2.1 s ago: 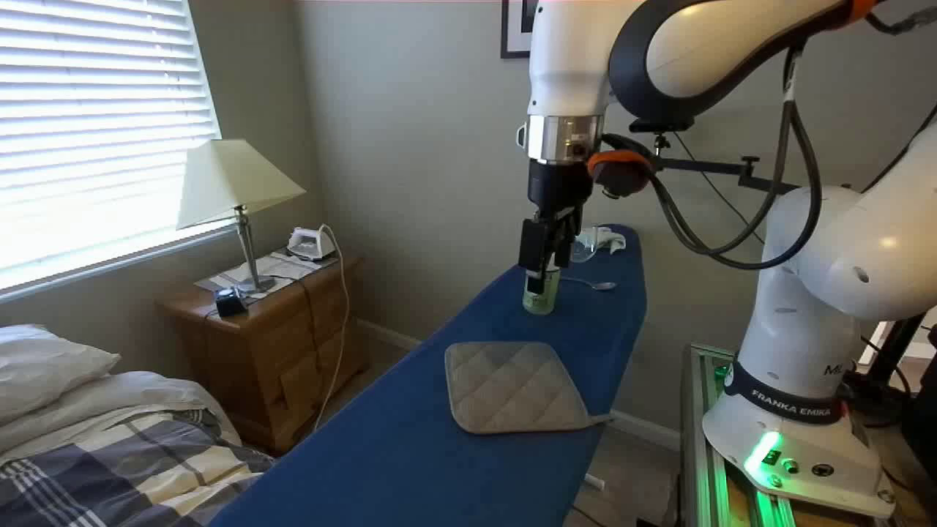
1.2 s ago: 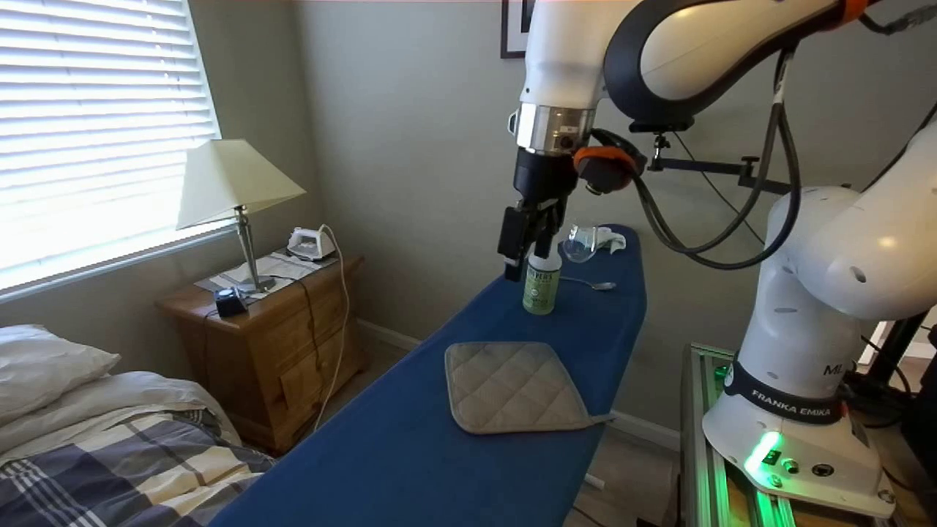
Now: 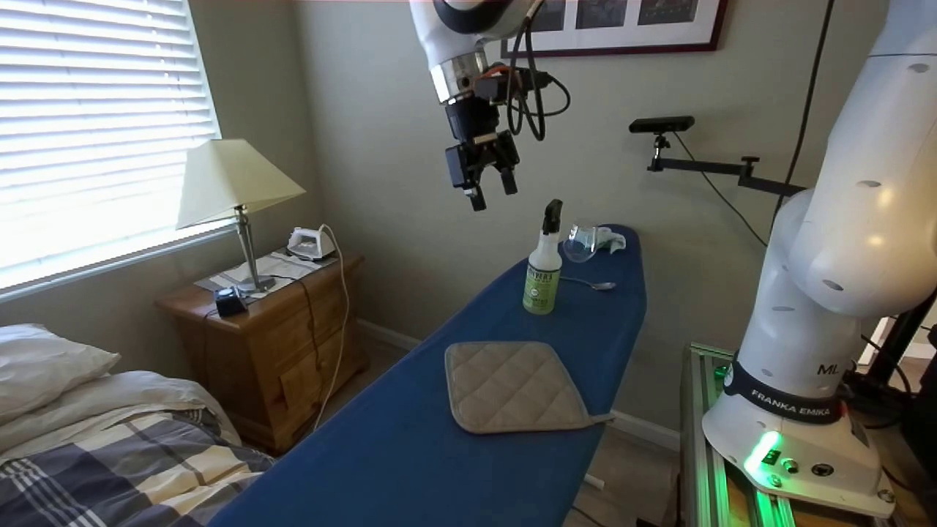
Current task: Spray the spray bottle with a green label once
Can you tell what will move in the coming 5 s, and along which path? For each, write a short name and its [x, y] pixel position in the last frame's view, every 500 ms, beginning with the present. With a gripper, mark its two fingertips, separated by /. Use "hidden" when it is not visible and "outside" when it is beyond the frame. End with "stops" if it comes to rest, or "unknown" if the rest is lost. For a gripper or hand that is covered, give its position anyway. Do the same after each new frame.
gripper: [512, 194]/[482, 210] [527, 193]/[504, 206] [529, 200]/[506, 214] [529, 208]/[505, 223] [542, 197]/[522, 214] [548, 199]/[528, 215] [554, 199]/[534, 215] [556, 204]/[536, 220] [562, 207]/[542, 224] [570, 212]/[550, 230] [574, 215]/[553, 233]

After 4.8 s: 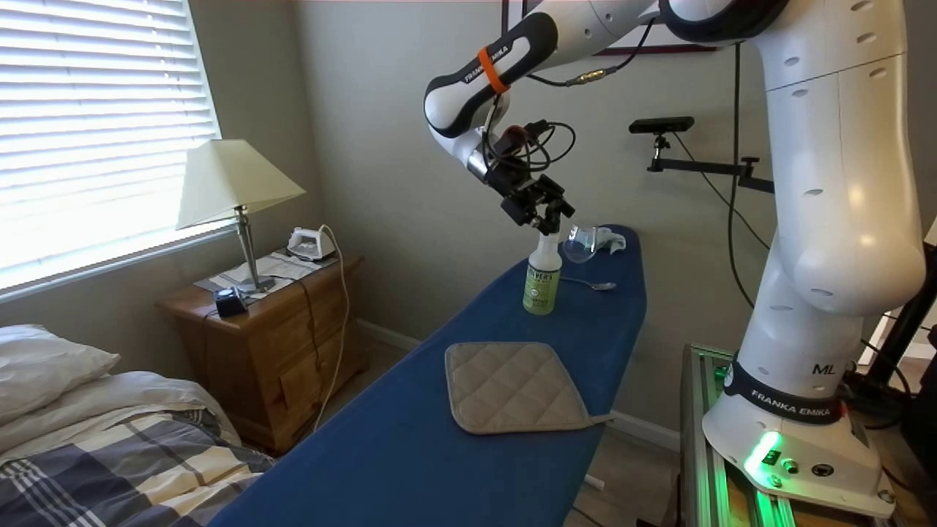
gripper: [573, 214]/[552, 232] [574, 216]/[553, 234] [571, 217]/[550, 234] [568, 217]/[548, 235] [568, 219]/[550, 235] [568, 222]/[553, 235] [567, 226]/[556, 236] [566, 225]/[554, 236] [564, 216]/[543, 235] [554, 214]/[533, 231] [509, 203]/[489, 217]

